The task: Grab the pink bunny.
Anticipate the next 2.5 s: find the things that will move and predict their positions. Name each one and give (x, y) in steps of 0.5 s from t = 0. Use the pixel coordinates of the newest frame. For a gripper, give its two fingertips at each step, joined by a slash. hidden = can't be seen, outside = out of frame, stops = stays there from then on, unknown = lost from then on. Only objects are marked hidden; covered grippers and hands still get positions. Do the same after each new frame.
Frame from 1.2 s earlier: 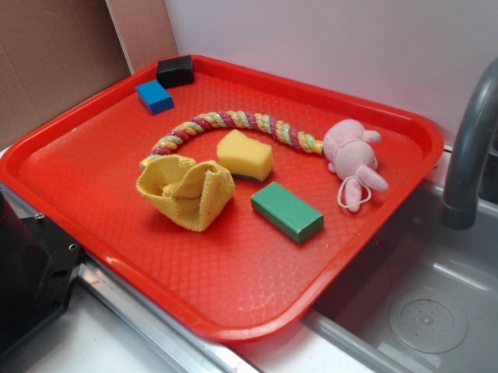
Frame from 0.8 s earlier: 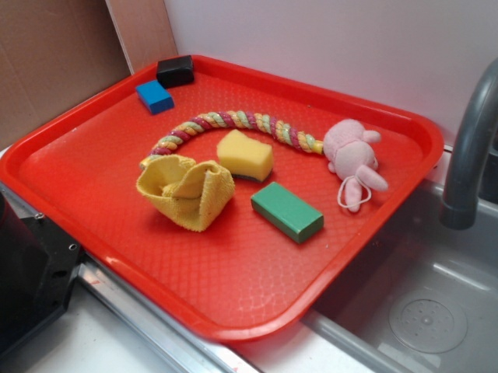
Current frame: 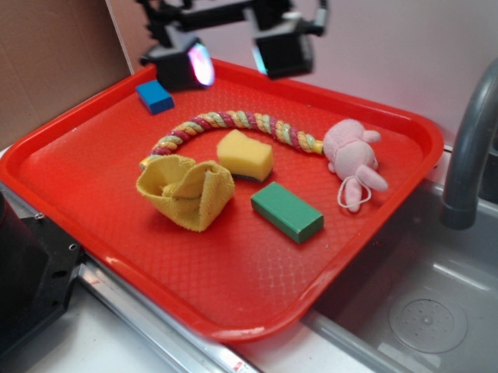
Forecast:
pink plush bunny: (352, 158) (352, 158) (352, 158) (352, 158) (350, 157) (326, 160)
multicolored twisted rope: (229, 126) (229, 126) (229, 126) (229, 126) (228, 125) (219, 123)
robot's right gripper: (205, 94)/(284, 82) (267, 114)/(350, 102) (278, 120)/(359, 108) (323, 136)/(400, 126) (318, 152)/(387, 150) (310, 165)/(363, 163)

